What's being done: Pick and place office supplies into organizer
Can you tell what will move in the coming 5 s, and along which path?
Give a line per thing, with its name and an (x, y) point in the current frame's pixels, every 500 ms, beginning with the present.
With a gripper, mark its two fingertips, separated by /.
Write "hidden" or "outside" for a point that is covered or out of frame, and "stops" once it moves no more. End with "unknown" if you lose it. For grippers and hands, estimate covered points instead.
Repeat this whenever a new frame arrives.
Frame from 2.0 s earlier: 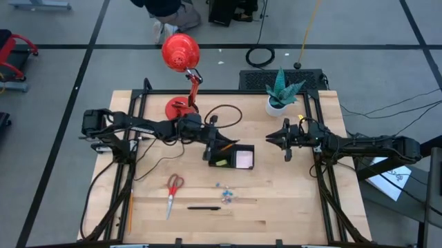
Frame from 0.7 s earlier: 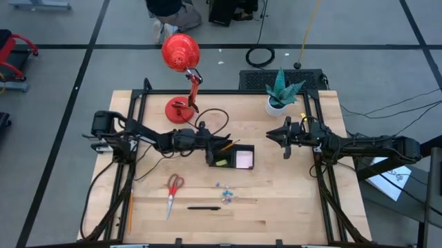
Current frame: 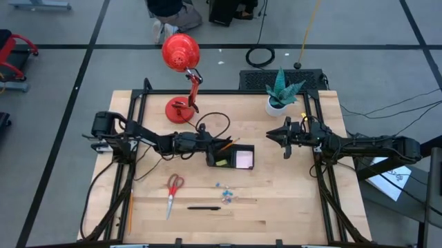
robot's left gripper: (224, 143)/(224, 144) (225, 144)/(226, 147) (223, 138)/(224, 145) (201, 163)/(201, 164) (197, 178)/(197, 179) (199, 194)/(199, 195) (206, 203)/(205, 204) (206, 203)/(205, 211) (205, 204)/(204, 214) (204, 202)/(203, 211) (208, 201)/(206, 207)

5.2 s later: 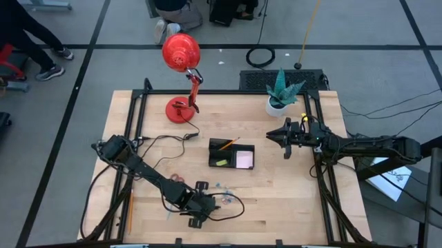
black pen: (204, 207) (205, 207) (215, 187) (220, 159) (218, 144) (219, 143) (220, 144) stops
robot's left gripper: (207, 203)/(206, 207) (211, 206)/(211, 207) (222, 185)/(222, 186) (230, 161)/(230, 162) (227, 140)/(227, 140) (227, 144)/(227, 144) (226, 144)/(226, 144) (227, 141)/(227, 148) (208, 163)/(208, 165) (193, 180)/(193, 181) (189, 173)/(189, 174)
robot's right gripper: (266, 137)/(267, 135) (266, 137)/(267, 135) (266, 137)/(267, 135) (266, 137)/(267, 135) (266, 137)/(267, 134) (267, 136)/(267, 134) (267, 136)/(267, 134) (267, 136)/(267, 134) (266, 140)/(266, 138) (267, 142)/(266, 140) (265, 159)/(264, 156)

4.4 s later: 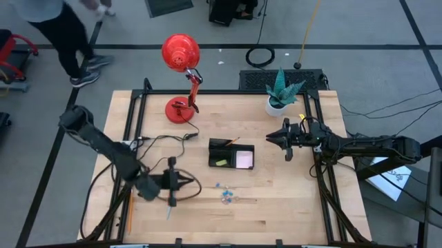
red-handled scissors: (173, 193) (173, 193) (173, 193) (173, 193) (173, 193) (173, 193) (173, 193) (173, 193) (174, 193) (182, 193) (184, 194)
robot's left gripper: (195, 180)/(195, 180) (188, 174)/(188, 174) (186, 164)/(186, 164) (175, 159)/(177, 163) (176, 160)/(178, 164) (181, 170)/(182, 173) (178, 181)/(178, 182) (165, 197)/(165, 197) (168, 195)/(168, 195) (185, 202)/(185, 202) (182, 201)/(182, 202)
robot's right gripper: (267, 140)/(266, 138) (266, 156)/(265, 153) (244, 175)/(243, 170) (221, 192)/(216, 179) (207, 201)/(201, 189) (203, 197)/(197, 186) (222, 193)/(222, 192) (245, 175)/(245, 175) (255, 169)/(255, 168) stops

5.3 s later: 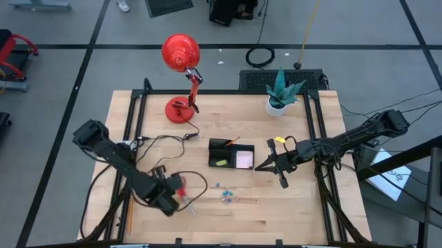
red-handled scissors: (183, 194) (183, 194) (191, 203) (201, 212) (202, 212) (206, 210) (207, 203) stops
robot's left gripper: (173, 186)/(173, 187) (168, 175)/(168, 175) (181, 192)/(181, 192) (186, 205)/(186, 206) (197, 223)/(197, 223) (211, 215)/(211, 215) (213, 209)/(213, 209) (208, 195)/(208, 195) (201, 182)/(201, 182) (194, 166)/(194, 166) (188, 164)/(189, 165)
robot's right gripper: (255, 168)/(255, 168) (255, 169)/(255, 168) (255, 168)/(255, 168) (255, 169)/(255, 169) (255, 169)/(255, 169) (255, 169)/(255, 168) (255, 169)/(255, 169) (255, 169)/(255, 169) (238, 181)/(238, 180) (218, 198)/(215, 186) (206, 206)/(205, 192)

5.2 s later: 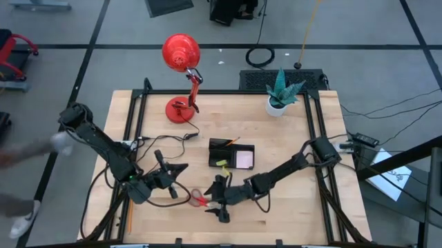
red-handled scissors: (207, 203) (207, 203) (207, 203) (206, 201) (206, 200) (205, 199) (205, 199) (203, 198) (201, 200) (201, 199) (206, 181)
robot's right gripper: (204, 211)/(204, 195) (203, 207)/(205, 191) (205, 210)/(207, 195) (209, 199)/(211, 185) (203, 211)/(202, 196) (201, 206)/(202, 190) (201, 204)/(202, 189) (200, 200)/(200, 195) (197, 201)/(197, 196) (200, 206)/(200, 201) (207, 182)/(207, 177)

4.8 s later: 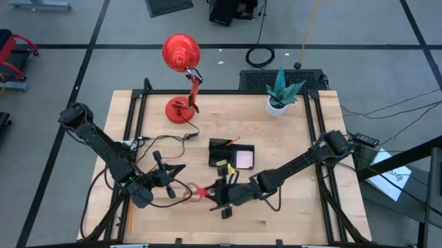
red-handled scissors: (204, 192) (209, 164) (208, 145) (202, 140) (199, 137) (200, 138) (201, 139) (200, 140) (202, 141) stops
robot's left gripper: (186, 165)/(186, 165) (184, 166)/(184, 167) (185, 164)/(185, 164) (185, 164)/(185, 164) (184, 163)/(184, 164) (184, 163)/(184, 163) (183, 163)/(183, 163) (186, 147)/(186, 147) (193, 142)/(194, 142) (200, 145)/(200, 145) (199, 147)/(200, 148)
robot's right gripper: (205, 193)/(204, 188) (214, 161)/(214, 156) (210, 143)/(210, 138) (198, 141)/(198, 136) (196, 138)/(198, 134) (197, 140)/(199, 135) (198, 139)/(200, 135) (198, 142)/(200, 138) (199, 142)/(201, 138) (201, 142)/(205, 134) (202, 142)/(205, 135)

